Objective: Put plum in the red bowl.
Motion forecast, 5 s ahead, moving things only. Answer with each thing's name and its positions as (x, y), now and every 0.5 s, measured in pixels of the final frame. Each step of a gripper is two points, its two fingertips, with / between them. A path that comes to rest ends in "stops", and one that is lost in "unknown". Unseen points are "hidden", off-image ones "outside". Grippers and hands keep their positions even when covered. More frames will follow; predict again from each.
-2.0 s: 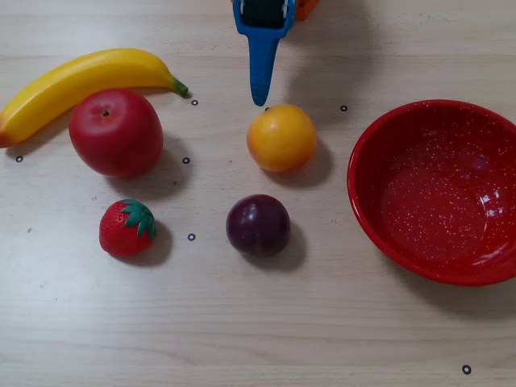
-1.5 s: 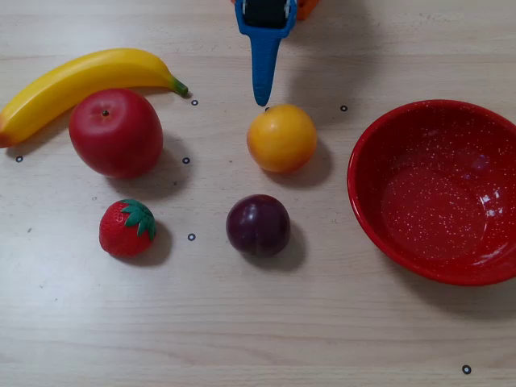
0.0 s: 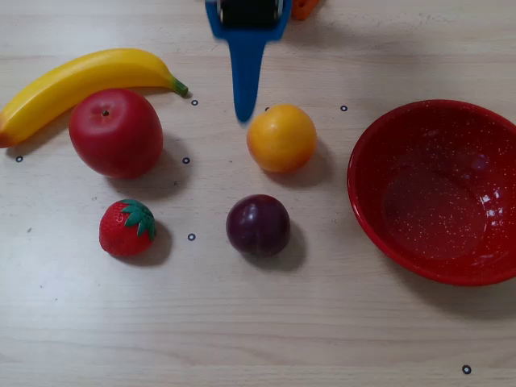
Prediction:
blue robot gripper: (244, 121)/(244, 114) (248, 233)/(249, 194) (280, 273)/(275, 207) (272, 276)/(269, 198) (265, 281)/(265, 199) (259, 286)/(260, 200) (257, 286)/(258, 200) (259, 282)/(259, 199) (260, 278)/(260, 198) (262, 274)/(261, 196) (260, 266)/(260, 197)

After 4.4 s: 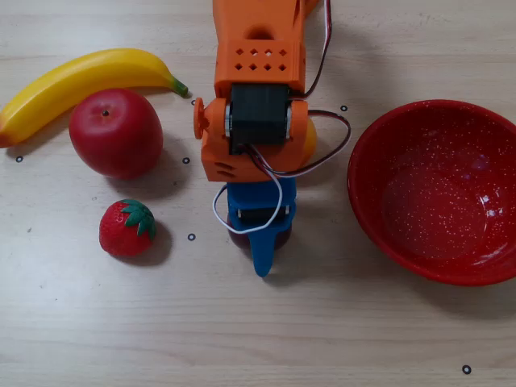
dark purple plum: (260, 222) (255, 225) (254, 213) (337, 115) (414, 76) (463, 129) (434, 198) (418, 220) stops
blue robot gripper: (262, 275)/(261, 195) (260, 268)/(260, 198) (260, 256)/(260, 189) (367, 154)/(331, 105) (459, 112)/(396, 75) (511, 161)/(436, 124) (498, 210)/(419, 153) (446, 157)/(398, 119) (366, 77)/(362, 72) (335, 89)/(332, 84) (303, 101)/(302, 97)

